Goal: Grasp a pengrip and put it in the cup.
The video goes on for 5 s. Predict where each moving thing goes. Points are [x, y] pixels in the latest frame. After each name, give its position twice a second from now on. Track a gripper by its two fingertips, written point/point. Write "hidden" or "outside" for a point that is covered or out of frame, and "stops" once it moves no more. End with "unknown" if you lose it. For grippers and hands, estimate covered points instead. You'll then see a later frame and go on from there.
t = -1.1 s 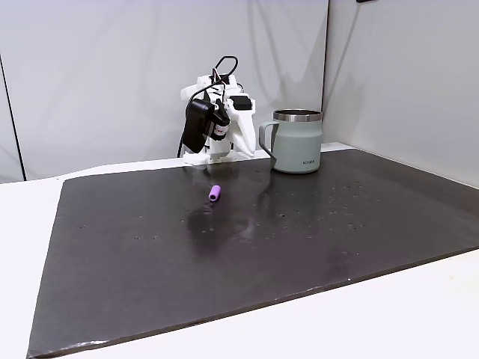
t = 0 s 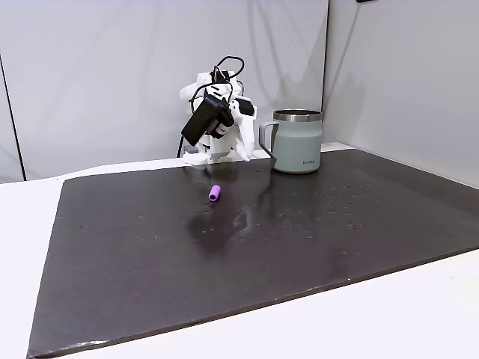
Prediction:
purple pen grip: [215, 193] [215, 193] [215, 193] [215, 193] [215, 193] [215, 193] [215, 193] [214, 193] [218, 176] [238, 130] [269, 96]
white robot gripper: [246, 161]/[249, 159] [235, 160]/[239, 158] [223, 158]/[232, 156] [213, 155]/[231, 152] [204, 159]/[230, 156] [194, 174]/[227, 173] [195, 190]/[226, 190] [202, 198]/[222, 196] [213, 179]/[223, 177] [233, 133]/[243, 131] [265, 99]/[274, 95]

